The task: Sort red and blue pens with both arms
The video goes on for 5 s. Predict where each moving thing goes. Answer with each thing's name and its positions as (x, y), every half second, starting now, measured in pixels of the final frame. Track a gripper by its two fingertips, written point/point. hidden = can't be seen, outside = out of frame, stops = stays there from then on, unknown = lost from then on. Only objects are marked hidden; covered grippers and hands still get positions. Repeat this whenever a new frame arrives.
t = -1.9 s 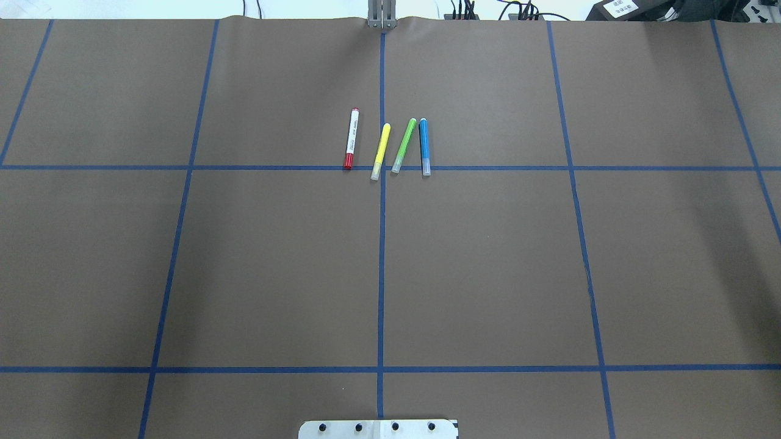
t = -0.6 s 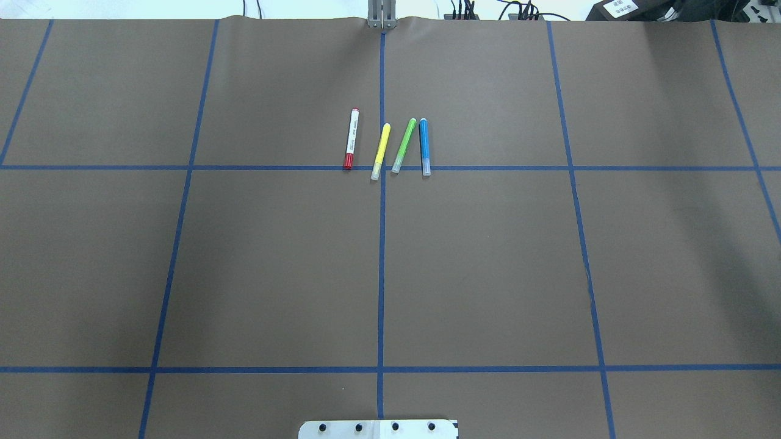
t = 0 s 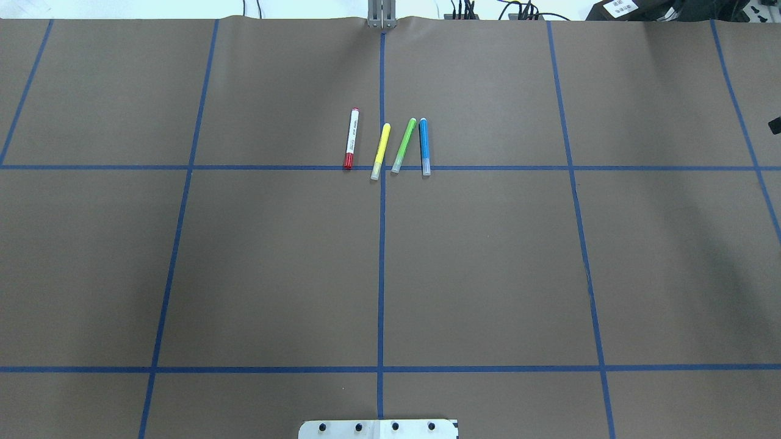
robot's left gripper: outside (34, 121)/(78, 128) (163, 145)/(208, 144) (241, 150)/(285, 148) (306, 149)/(351, 147) (318, 149)/(358, 149) (326, 158)/(358, 158) (344, 167)/(364, 167) stops
robot's right gripper: (769, 128)/outside (676, 117)/(724, 112) (603, 131)/(650, 130) (585, 137)/(632, 137) stops

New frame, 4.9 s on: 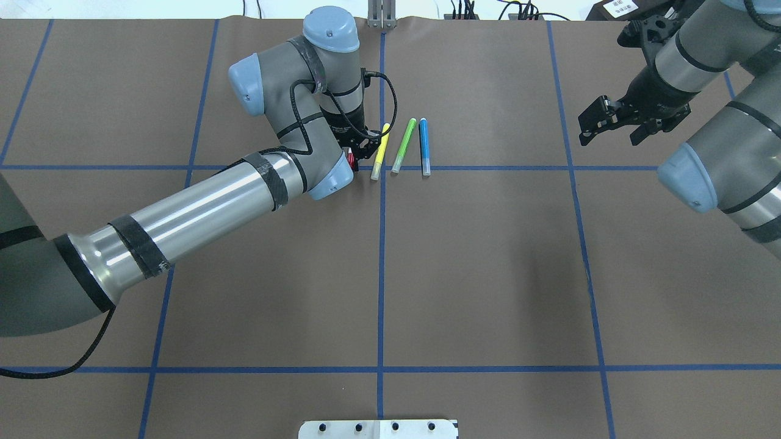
white marker with red cap: (353, 139) (358, 134) (363, 129) (333, 143) (263, 177) (172, 220) hidden hidden hidden hidden hidden
robot's left gripper: (348, 168)/(360, 168) (350, 169)/(360, 170) (360, 162)/(369, 162) (337, 172)/(346, 173) (248, 219)/(257, 221) (105, 281)/(115, 286) outside outside outside outside outside

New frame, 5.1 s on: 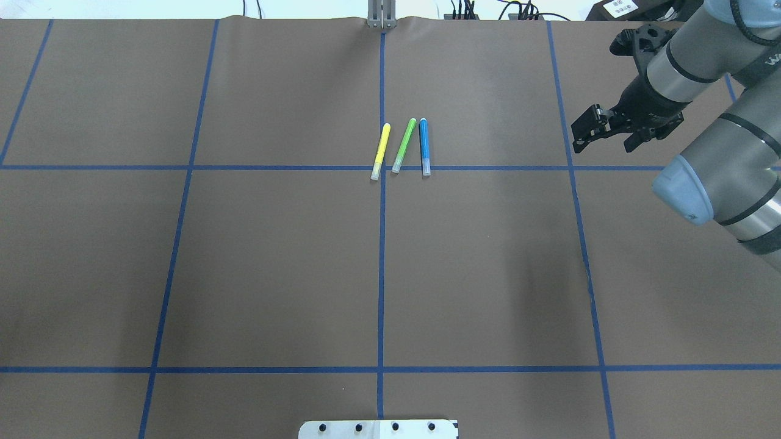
robot's right gripper: (577, 150)/(625, 149) (575, 152)/(622, 151) (573, 155)/(620, 152) (571, 156)/(618, 154) (570, 156)/(618, 154) stops

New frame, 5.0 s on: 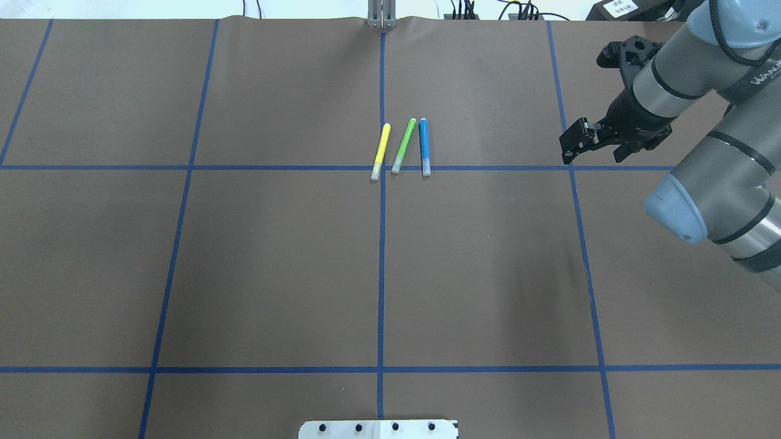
robot's right gripper: (566, 161)/(614, 159) (559, 158)/(607, 157) (519, 156)/(567, 159) (458, 145)/(504, 152) (428, 150)/(471, 155) (417, 157)/(450, 160) (421, 168)/(442, 169) (422, 172)/(439, 173) (422, 176)/(439, 177) (425, 177)/(434, 178) (421, 169)/(428, 170)

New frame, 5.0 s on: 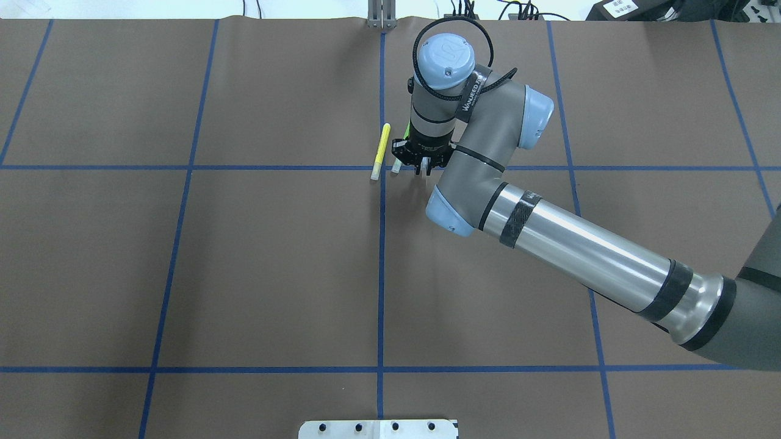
blue pen: (422, 141) (426, 129) (461, 121) (497, 121) (595, 139) (707, 196) hidden hidden hidden hidden hidden
robot's right gripper: (421, 169)/(428, 170) (423, 161)/(431, 161) (457, 153)/(465, 153) (520, 154)/(528, 154) (609, 171)/(618, 168) (733, 227)/(741, 222) outside outside outside outside outside

